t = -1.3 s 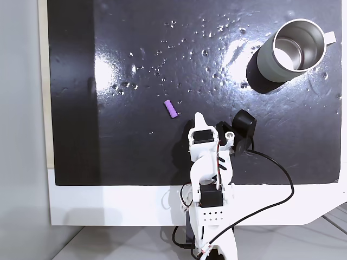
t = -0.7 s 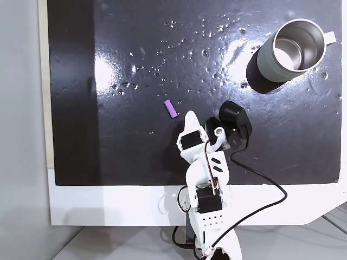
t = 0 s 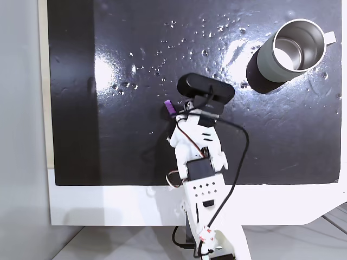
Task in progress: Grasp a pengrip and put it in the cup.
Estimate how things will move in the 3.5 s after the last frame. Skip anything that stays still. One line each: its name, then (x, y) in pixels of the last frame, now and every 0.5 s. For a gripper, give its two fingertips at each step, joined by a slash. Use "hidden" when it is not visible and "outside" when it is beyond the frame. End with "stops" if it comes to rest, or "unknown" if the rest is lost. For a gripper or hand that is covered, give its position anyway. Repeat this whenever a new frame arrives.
gripper: (191, 111)/(191, 111) (186, 102)/(182, 102) (180, 109)/(159, 111) (180, 111)/(173, 112) (188, 107)/(187, 107) (249, 94)/(249, 93) (292, 59)/(292, 59) (312, 39)/(310, 39)

